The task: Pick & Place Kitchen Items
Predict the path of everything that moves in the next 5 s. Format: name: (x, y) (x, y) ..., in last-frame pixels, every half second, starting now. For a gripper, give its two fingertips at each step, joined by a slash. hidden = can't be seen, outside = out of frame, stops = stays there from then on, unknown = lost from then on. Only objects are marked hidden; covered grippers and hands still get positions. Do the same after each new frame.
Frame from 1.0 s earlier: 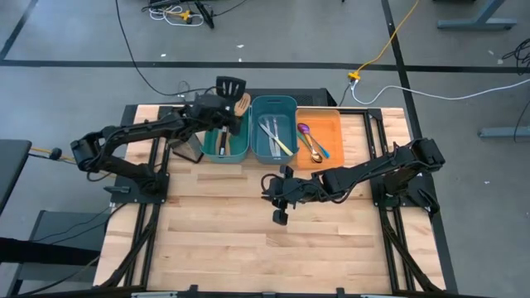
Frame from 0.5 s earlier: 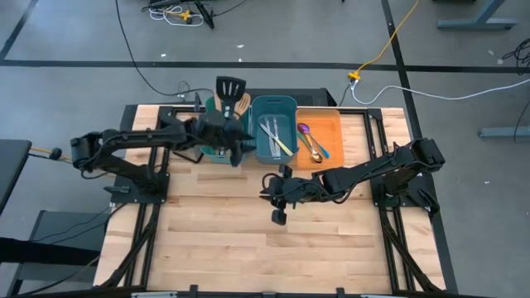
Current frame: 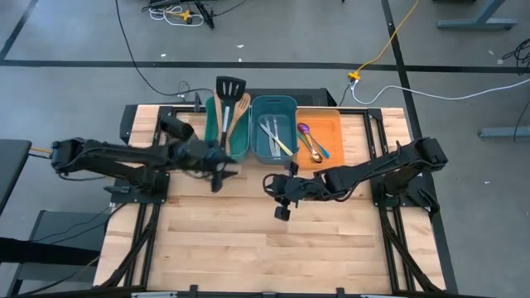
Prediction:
robot's left gripper: (239, 161)/(240, 171) (218, 179)/(216, 190) (213, 183)/(212, 195) (212, 185)/(211, 196) (213, 185)/(211, 195) (210, 181)/(208, 191) (206, 172)/(204, 182) stops
robot's right gripper: (265, 191)/(266, 187) (283, 178)/(284, 174) (309, 176)/(309, 173) (321, 178)/(321, 174) (319, 181)/(319, 178) stops

